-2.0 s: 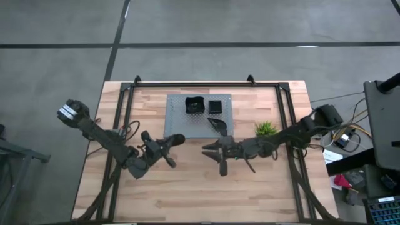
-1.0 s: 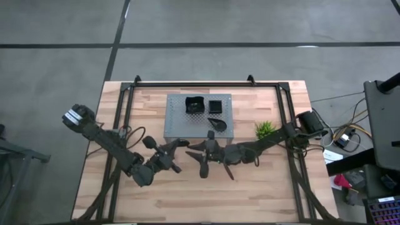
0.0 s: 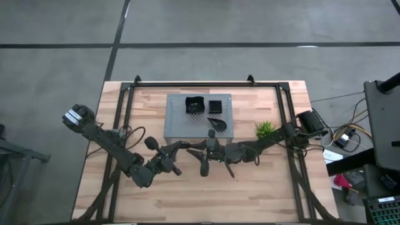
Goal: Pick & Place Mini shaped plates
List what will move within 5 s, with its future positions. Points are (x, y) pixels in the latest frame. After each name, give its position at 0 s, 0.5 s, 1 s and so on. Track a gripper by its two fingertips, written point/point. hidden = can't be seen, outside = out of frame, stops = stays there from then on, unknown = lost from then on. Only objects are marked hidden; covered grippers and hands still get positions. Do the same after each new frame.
black teardrop mini plate: (182, 146) (181, 147) (188, 147) (210, 135) (216, 128) (202, 136) (196, 161) (201, 161) (201, 156) (201, 153) (202, 151)
robot's left gripper: (182, 142)/(182, 142) (184, 144)/(184, 144) (185, 146)/(188, 151) (186, 147)/(190, 154) (188, 152)/(191, 159) (184, 146)/(188, 153) (185, 147)/(189, 154) (189, 156)/(191, 162) (190, 150)/(193, 157) (191, 148)/(194, 156) (193, 148)/(194, 151)
robot's right gripper: (187, 149)/(188, 146) (187, 147)/(187, 146) (193, 142)/(193, 142) (212, 132)/(212, 132) (221, 121)/(221, 121) (205, 131)/(205, 131) (197, 153)/(197, 153) (201, 153)/(201, 153) (203, 148)/(203, 148) (202, 145)/(202, 144) (202, 145)/(202, 145)

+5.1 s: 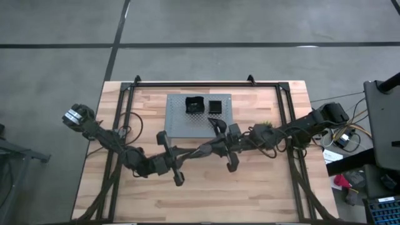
black teardrop mini plate: (202, 151) (199, 148) (196, 141) (193, 135) (190, 129) (189, 128) (189, 128) (190, 129) (191, 130) (196, 126) (208, 118)
robot's left gripper: (193, 149)/(193, 149) (192, 142)/(192, 142) (182, 127)/(182, 127) (180, 126)/(180, 126) (185, 126)/(185, 126) (183, 125)/(183, 125) (183, 125)/(183, 125) (185, 127)/(185, 127) (186, 128)/(186, 128) (188, 129)/(191, 133) (187, 130)/(190, 135)
robot's right gripper: (202, 145)/(202, 145) (199, 146)/(199, 146) (200, 147)/(200, 144) (201, 146)/(201, 143) (199, 139)/(199, 137) (195, 135)/(196, 134) (196, 133)/(197, 132) (197, 132)/(198, 131) (197, 131)/(198, 131) (200, 126)/(200, 126) (213, 113)/(213, 113)

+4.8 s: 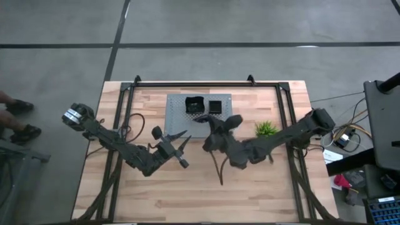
black teardrop mini plate: (202, 119) (216, 116) (216, 121) stops
robot's left gripper: (187, 130)/(191, 134) (186, 131)/(190, 136) (186, 132)/(190, 137) (187, 133)/(190, 138) (187, 133)/(190, 138) (193, 142)/(194, 144) (188, 146)/(188, 146) (174, 149)/(174, 149) (165, 143)/(165, 143) (159, 139)/(159, 139) (156, 139)/(156, 139)
robot's right gripper: (209, 116)/(209, 116) (221, 112)/(221, 112) (224, 117)/(224, 117) (222, 121)/(222, 121) (219, 120)/(220, 118) (218, 131)/(218, 131) (210, 152)/(210, 151) (222, 154)/(222, 154) (235, 150)/(235, 149) (248, 145)/(248, 145) (254, 145)/(254, 145)

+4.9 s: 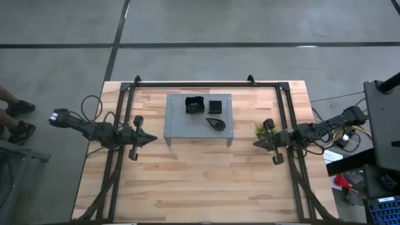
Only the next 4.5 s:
robot's left gripper: (156, 139)/(156, 139) (156, 131)/(156, 131) (157, 129)/(157, 129) (155, 122)/(155, 122) stops

